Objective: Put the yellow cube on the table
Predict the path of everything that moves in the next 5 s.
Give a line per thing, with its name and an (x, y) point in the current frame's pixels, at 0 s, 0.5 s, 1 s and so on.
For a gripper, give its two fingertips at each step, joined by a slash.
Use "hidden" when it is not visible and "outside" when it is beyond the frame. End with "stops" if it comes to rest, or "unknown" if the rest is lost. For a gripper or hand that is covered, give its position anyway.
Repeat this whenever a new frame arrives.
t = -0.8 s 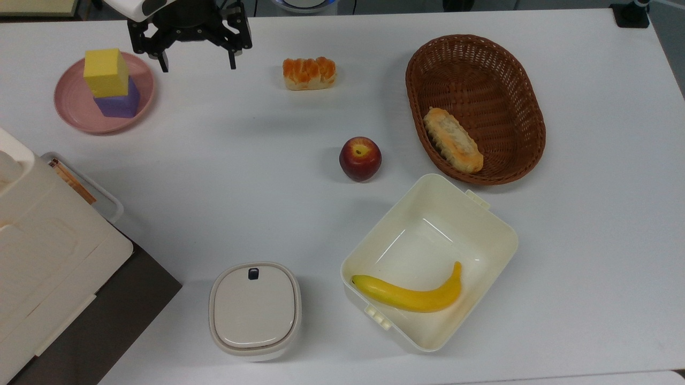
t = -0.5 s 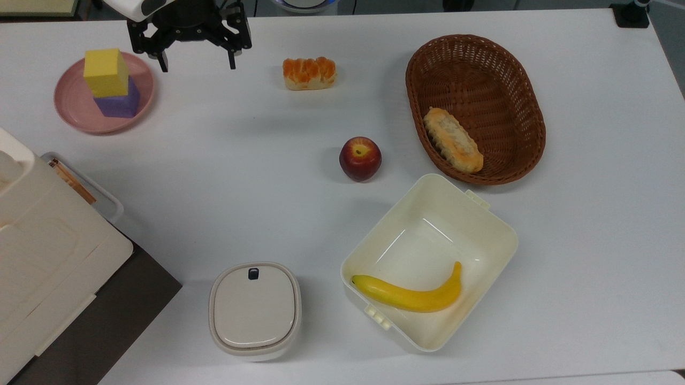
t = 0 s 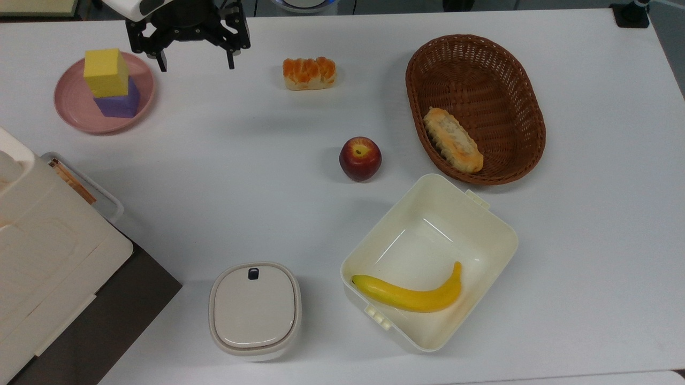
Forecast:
gripper: (167, 67)/(228, 64) (166, 67)/(227, 64) (166, 67)/(227, 64) (166, 67)/(227, 64) (166, 67)/(227, 64) (163, 65)/(224, 63) (117, 29)/(179, 28) outside (72, 34)/(124, 30) (72, 55)/(121, 52) (80, 63)/(122, 59)

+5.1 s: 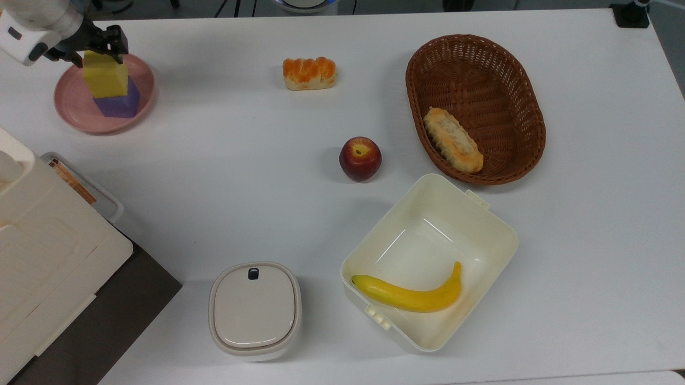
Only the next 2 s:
yellow cube: (105, 74) (104, 80) (140, 101) (214, 135) (254, 153)
gripper: (82, 63)/(120, 60) (73, 64)/(100, 62) (124, 90)/(150, 86) (182, 118)/(216, 111) (180, 121)/(233, 112)

